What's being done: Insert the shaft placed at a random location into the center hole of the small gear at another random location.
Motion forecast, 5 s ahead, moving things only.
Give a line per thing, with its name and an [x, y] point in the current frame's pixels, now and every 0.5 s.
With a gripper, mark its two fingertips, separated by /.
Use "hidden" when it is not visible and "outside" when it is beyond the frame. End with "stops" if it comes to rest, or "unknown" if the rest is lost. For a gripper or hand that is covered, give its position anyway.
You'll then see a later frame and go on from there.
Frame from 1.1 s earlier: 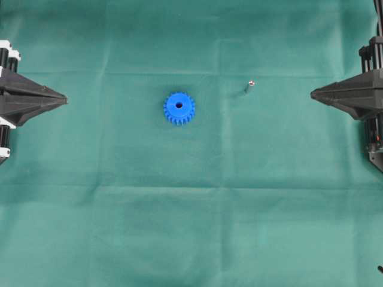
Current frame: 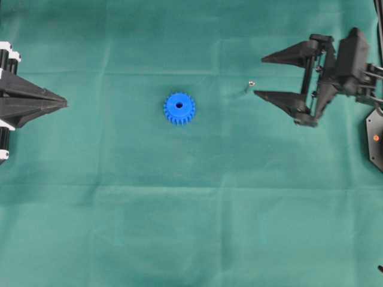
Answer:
small metal shaft: [249, 87] [249, 87] [249, 87] [249, 83] [250, 79] [245, 78] [207, 89] [179, 96] [178, 98] stops
right gripper: [262, 60]/[254, 92] [250, 66]/[242, 90] [248, 76]/[244, 86] [248, 73]/[245, 81] [248, 69]/[246, 77] [243, 67]/[241, 75] [205, 79]/[202, 87] [174, 88]/[172, 96] [172, 90]/[171, 98] stops

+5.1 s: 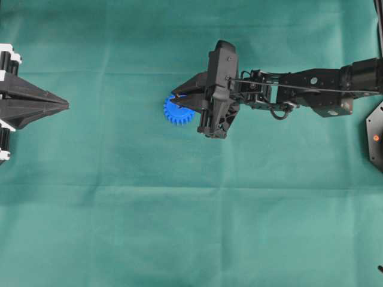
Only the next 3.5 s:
small metal shaft: [177, 100] [177, 99] [178, 101] [179, 104] [180, 106] stops
right gripper: [171, 92]/[169, 100] [171, 91]/[169, 99] [172, 93]/[170, 101] [174, 96]/[172, 103] [174, 98]/[172, 105] [175, 96]/[172, 108] [176, 87]/[171, 109] [176, 78]/[170, 108]

